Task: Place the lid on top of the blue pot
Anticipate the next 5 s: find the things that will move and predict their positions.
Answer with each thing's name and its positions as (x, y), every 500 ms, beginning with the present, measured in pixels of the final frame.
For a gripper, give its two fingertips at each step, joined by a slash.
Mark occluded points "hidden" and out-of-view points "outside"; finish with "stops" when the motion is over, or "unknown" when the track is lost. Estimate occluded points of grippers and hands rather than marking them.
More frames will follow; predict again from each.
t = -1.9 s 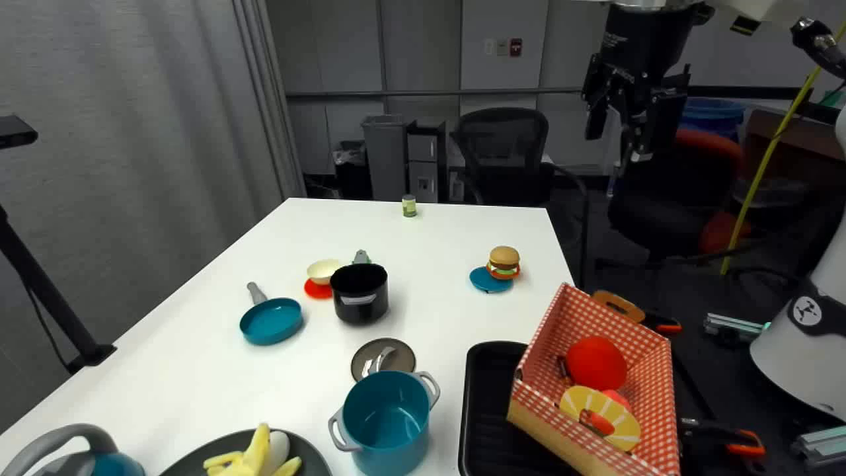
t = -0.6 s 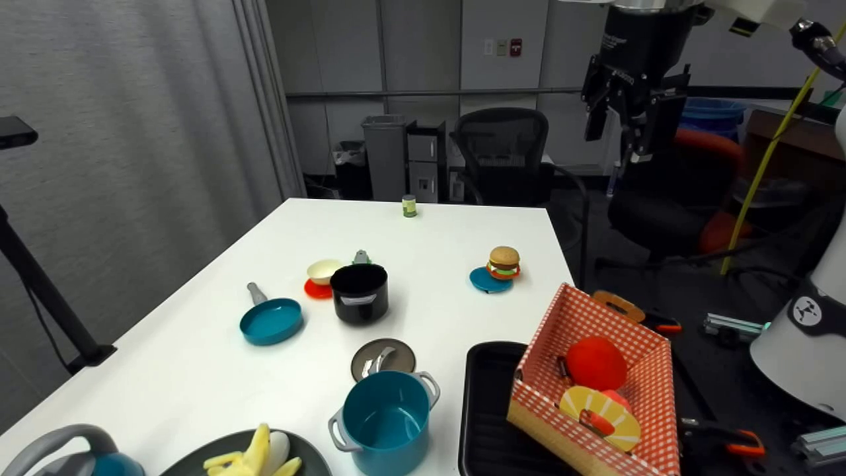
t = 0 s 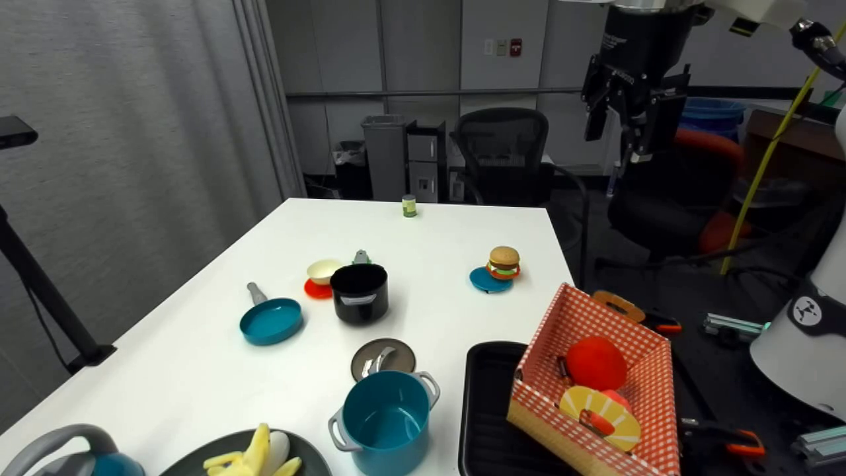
gripper: (592, 138)/(624, 172) (591, 139)/(624, 174) (569, 156)/(599, 191) (525, 182)/(551, 219) (483, 207)/(502, 245) (426, 229)/(425, 268) (388, 251)/(365, 291) (382, 270)/(339, 304) (401, 280)/(352, 299) (402, 298)/(348, 312) (403, 304)/(348, 314)

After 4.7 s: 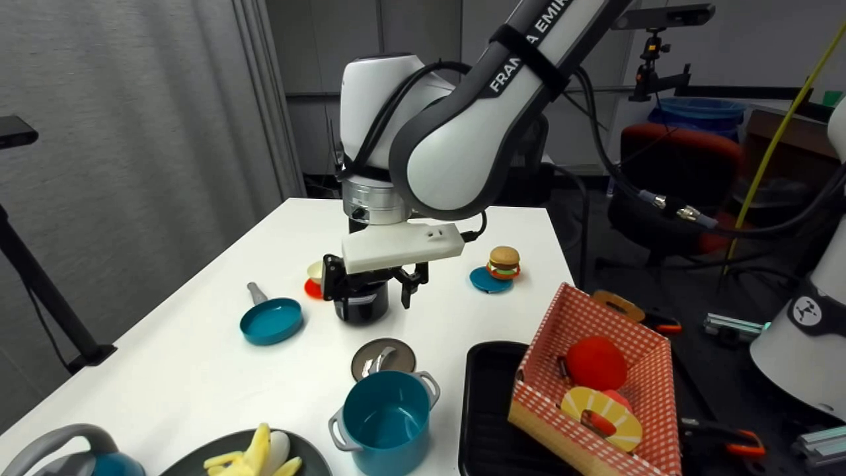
glass pot lid: (383, 360) (383, 360) (383, 360) (383, 360) (383, 360) (383, 360) (383, 360) (383, 360) (376, 360) (370, 356) (367, 348)
gripper: (403, 304)/(348, 315) (403, 304)/(349, 314) (408, 316)/(356, 330) (402, 327)/(351, 341) (402, 346)/(350, 355) (408, 350)/(358, 355) (403, 348)/(354, 353) (398, 352)/(352, 357) (388, 357)/(359, 361) (374, 355)/(365, 356) (373, 353)/(363, 354)

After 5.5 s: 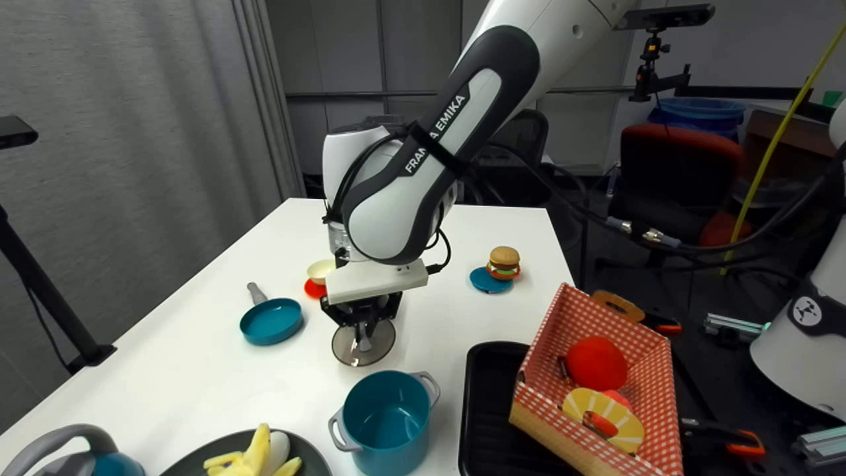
glass pot lid: (364, 340) (355, 331) (346, 323) (357, 345) (368, 368) (377, 386) (381, 394) (385, 402) stops
gripper: (369, 335)/(360, 338) (359, 328)/(348, 332) (353, 313)/(343, 318) (347, 338)/(337, 345) (363, 357)/(353, 364) (385, 378)/(376, 387) (390, 383)/(381, 392) (405, 372)/(383, 401) (415, 352)/(378, 406) (408, 347)/(377, 403) (396, 342)/(374, 404)

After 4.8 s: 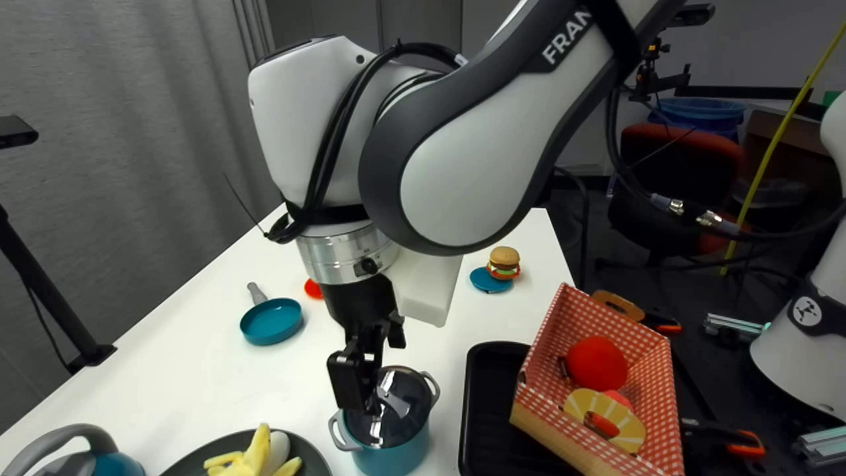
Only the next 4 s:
gripper: (397, 346)/(374, 407) (413, 332)/(395, 395) (474, 301)/(470, 359) (521, 260)/(526, 308) (527, 229)/(543, 271) (519, 213)/(535, 250) (523, 218)/(532, 253) (525, 221)/(532, 256) (526, 223)/(533, 260)

